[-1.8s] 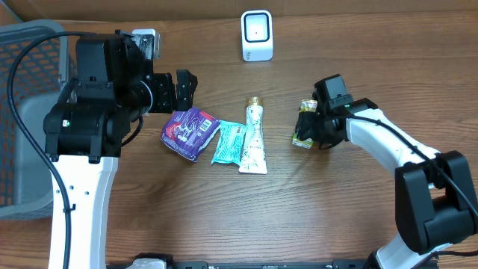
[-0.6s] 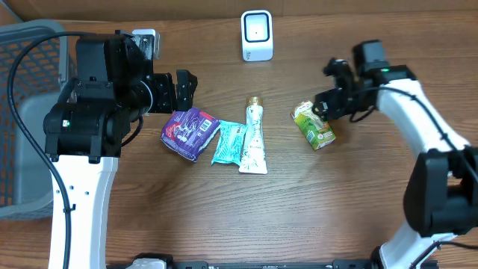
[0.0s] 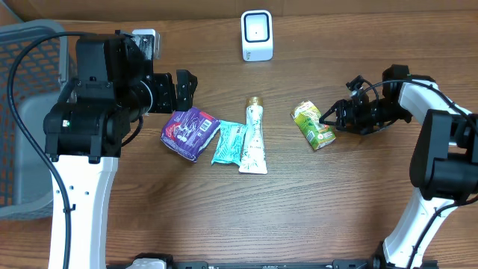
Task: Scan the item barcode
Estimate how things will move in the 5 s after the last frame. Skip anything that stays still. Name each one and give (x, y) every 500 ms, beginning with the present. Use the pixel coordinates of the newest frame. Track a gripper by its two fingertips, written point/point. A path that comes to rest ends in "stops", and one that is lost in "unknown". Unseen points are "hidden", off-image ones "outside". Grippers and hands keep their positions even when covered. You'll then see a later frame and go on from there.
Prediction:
green snack packet: (313, 126) (311, 126) (303, 127) (301, 116) (304, 93) (310, 65) (302, 91) (303, 118) (302, 132) stops
robot's right gripper: (320, 125)/(336, 129) (314, 131)/(320, 132) (312, 138)/(312, 138) (311, 119)/(311, 119) (315, 96)/(315, 96) (327, 61)/(327, 61) (325, 74)/(325, 74) (305, 117)/(305, 117) (321, 135)/(321, 135) (303, 136)/(328, 137) (302, 135)/(319, 147)

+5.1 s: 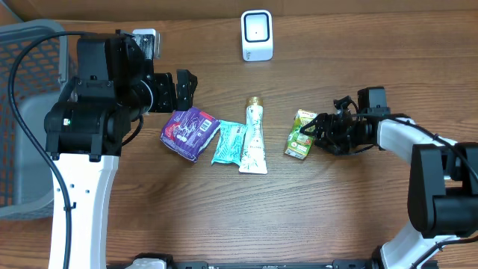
green snack packet: (301, 134) (299, 134) (311, 139) (324, 145) (319, 141) (315, 137) (297, 83) (281, 26) hidden (250, 15) (247, 18)
robot's right gripper: (301, 136)/(316, 146) (295, 138)/(307, 143) (300, 145)/(302, 146) (331, 149)/(334, 149) (301, 155)/(335, 151) (316, 150)/(317, 151) (297, 82)/(299, 82) (282, 31)/(284, 31) (268, 15)/(269, 13) (269, 16)/(270, 14) (260, 20)/(260, 18)

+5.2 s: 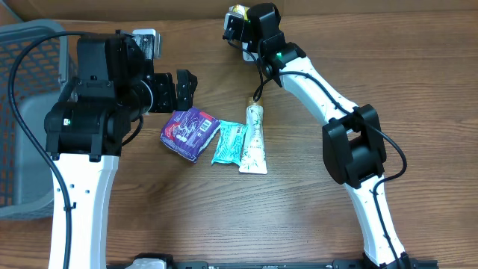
green snack packet: (245, 20) (247, 22) (305, 64) (392, 128) (419, 160) stops
white tube with gold cap: (254, 137) (254, 137) (254, 137) (254, 137) (254, 137) (254, 137) (254, 137) (254, 137) (263, 138) (272, 139) (280, 142)
robot's right gripper: (260, 20)/(260, 18) (259, 33)/(260, 31) (319, 78)/(321, 77) (396, 136)/(397, 137) (392, 119)/(425, 140) (283, 100)/(316, 106) (254, 131)/(278, 131) (257, 131)/(271, 132) (260, 135)/(262, 135) (269, 142)/(270, 142) (283, 141)/(292, 140)

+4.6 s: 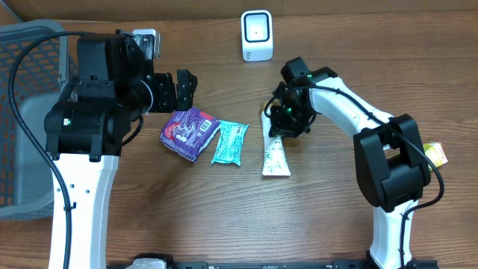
white tube with gold cap: (274, 140) (281, 142) (282, 143) (282, 143) (289, 143) (301, 143) (313, 146) (311, 146) (303, 145) (290, 150) (291, 154)
robot's right gripper: (273, 139)/(276, 139) (285, 138)/(295, 138) (291, 131)/(295, 131) (295, 136)/(295, 136) (284, 138)/(284, 138) (296, 143)/(296, 143) (306, 134)/(306, 134) (317, 136)/(335, 135) (318, 146)/(322, 145) (286, 154)/(286, 154) (298, 156)/(314, 156)

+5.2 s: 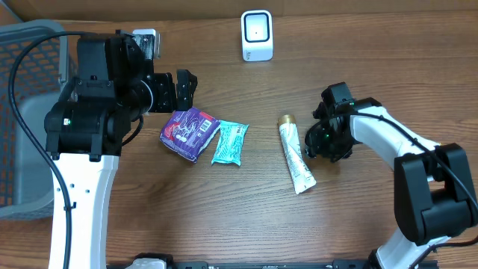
white tube with gold cap: (296, 155) (296, 155) (296, 154) (295, 153) (294, 153) (290, 154) (284, 133) (278, 96) (282, 66) (287, 34) hidden
robot's right gripper: (308, 158)/(328, 157) (298, 130)/(325, 127) (289, 158)/(316, 152) (292, 159)/(301, 157) (289, 162)/(302, 160) (290, 172)/(293, 171) (276, 145)/(278, 144) (274, 112)/(275, 111) (280, 99)/(282, 99) (282, 37)/(285, 35) (292, 22)/(294, 20)

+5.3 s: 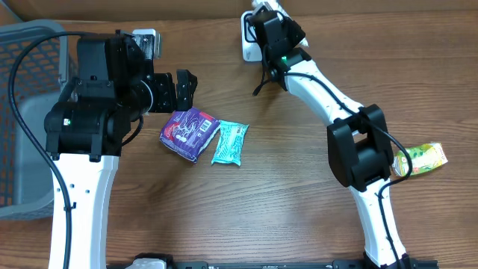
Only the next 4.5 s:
white tube with gold cap: (279, 21) (275, 25) (274, 27) (267, 34) (368, 52) (389, 95) (411, 139) stops
robot's right gripper: (290, 28)/(292, 26) (285, 38)/(286, 36) (286, 38)/(288, 35) (278, 52)/(281, 50) (360, 72)/(363, 73) (386, 122)/(388, 125) (393, 122)/(416, 150) (347, 88)/(377, 110) (252, 130)/(277, 135) (233, 155)/(250, 158)

